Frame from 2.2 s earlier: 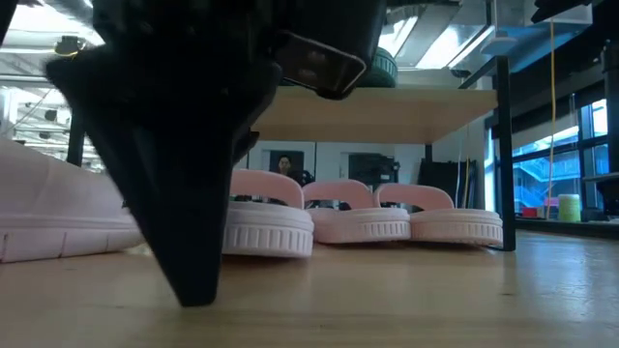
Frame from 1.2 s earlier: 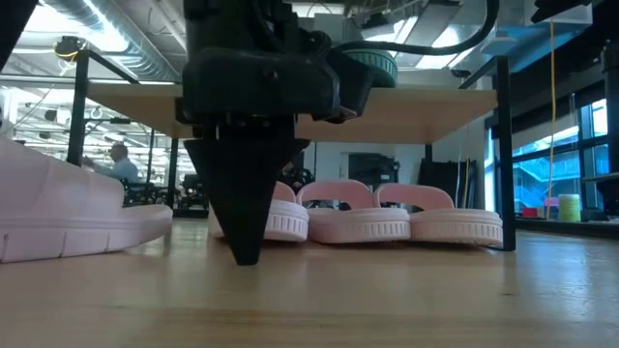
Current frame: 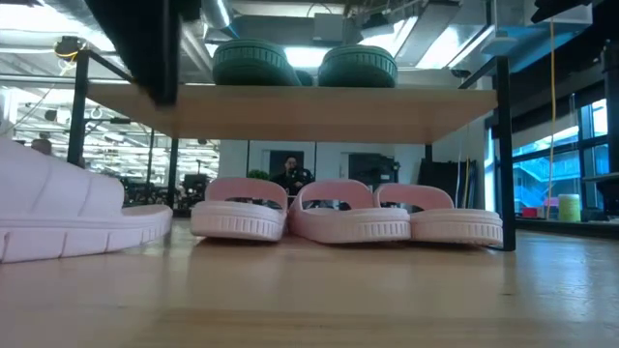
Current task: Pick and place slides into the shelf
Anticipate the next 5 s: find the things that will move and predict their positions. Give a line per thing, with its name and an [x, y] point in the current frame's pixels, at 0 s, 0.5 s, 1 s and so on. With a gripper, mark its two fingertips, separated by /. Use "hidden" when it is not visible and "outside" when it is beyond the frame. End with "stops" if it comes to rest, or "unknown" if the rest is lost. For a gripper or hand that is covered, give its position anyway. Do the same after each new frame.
pink slide: [239, 211] [239, 211] [239, 211] [239, 211] [239, 211] [243, 211] [246, 211] [248, 211] [256, 211] stops
pink slide: [50, 209] [50, 209] [52, 209] [58, 208] [65, 208] [72, 207] [74, 199] [72, 182] [79, 176] [79, 173] [77, 170]
robot's left gripper: [166, 109]/[154, 95] [78, 23]/[9, 6] outside [48, 152]/[9, 181] [71, 161]/[37, 190] [72, 170]/[54, 184] [48, 165]/[48, 166] [91, 165]/[91, 165] [113, 176]/[113, 176] [102, 179]/[102, 180] [95, 177]/[95, 177]

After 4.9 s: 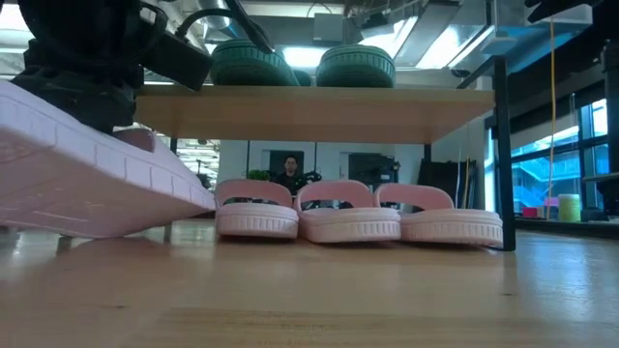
pink slide: [77, 170] [75, 169] [74, 165] [85, 187] [91, 214] [91, 214] [91, 214] [94, 213] [105, 211] [113, 210] [132, 208]
robot's left gripper: [96, 179]/[96, 179] [98, 171]/[98, 171] [108, 165]/[108, 165] [112, 173]/[111, 179] [112, 167]/[108, 183] [103, 132]/[89, 143] outside outside outside [2, 244]/outside [88, 229]/[66, 257]

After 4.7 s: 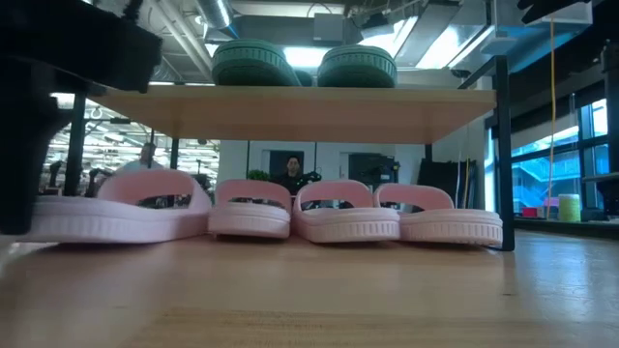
pink slide: [118, 210] [141, 207] [148, 206] [150, 206] [152, 207] [152, 208] [152, 208] [152, 208] [157, 208] [166, 208] [175, 208]
pink slide: [344, 213] [340, 213] [336, 212] [333, 212] [333, 212] [333, 212] [333, 212] [333, 212] [331, 211] [328, 211] [325, 211]
green slide: [255, 65] [252, 66] [251, 68] [251, 72] [251, 72] stops
green slide: [358, 68] [353, 68] [350, 69] [347, 71] [346, 72] stops
robot's left gripper: [40, 238]/outside [94, 225]/[74, 252] [102, 215]/[87, 240] [96, 220]/[82, 246] [75, 211]/[59, 235] [97, 147]/[87, 163] [64, 188]/[52, 211] [100, 184]/[89, 209] [119, 191]/[111, 215] [132, 194]/[126, 217] [145, 195]/[143, 216]

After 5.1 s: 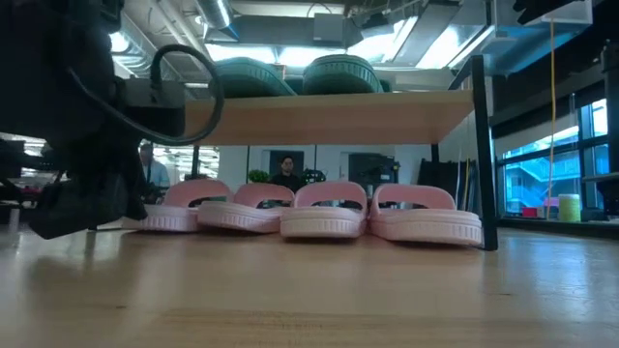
robot's left gripper: [146, 195]/[144, 216] [115, 169]/[112, 186] [130, 106]/[130, 107] [131, 105]/[131, 107] [132, 105]/[131, 107] [132, 105]/[131, 107] [132, 105]/[132, 108] [115, 98]/[112, 94] outside outside outside
robot's right gripper: outside/[524, 14] outside/[522, 11] outside/[488, 6] outside [505, 48]/[473, 69] [488, 79]/[472, 83] [468, 97]/[460, 94] [501, 34]/[481, 49] outside outside outside

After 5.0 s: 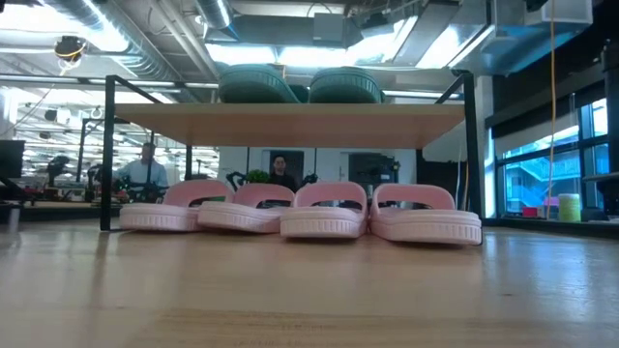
robot's left gripper: outside [151, 13]/[150, 1] [161, 60]/[165, 52] [161, 87]/[168, 83] [165, 112]/[172, 107] stops
robot's right gripper: outside outside outside outside outside outside/[496, 15] [498, 16]/[495, 30] [484, 27]/[488, 38] [470, 51]/[477, 59] [463, 73]/[470, 81] [462, 80]/[469, 89]

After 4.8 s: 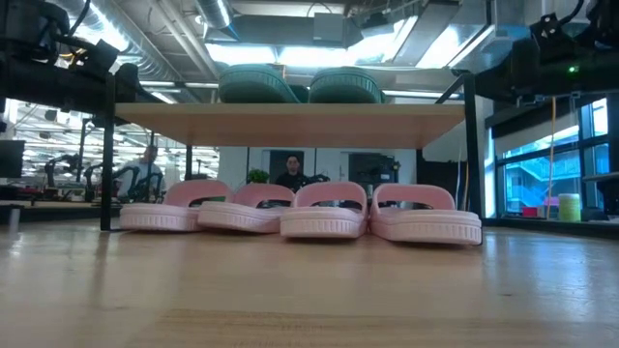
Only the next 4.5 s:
robot's right gripper: [463, 74]/[470, 82] [465, 79]/[472, 88] [475, 82]/[481, 91] [471, 87]/[477, 96] [469, 101]/[476, 108] stops

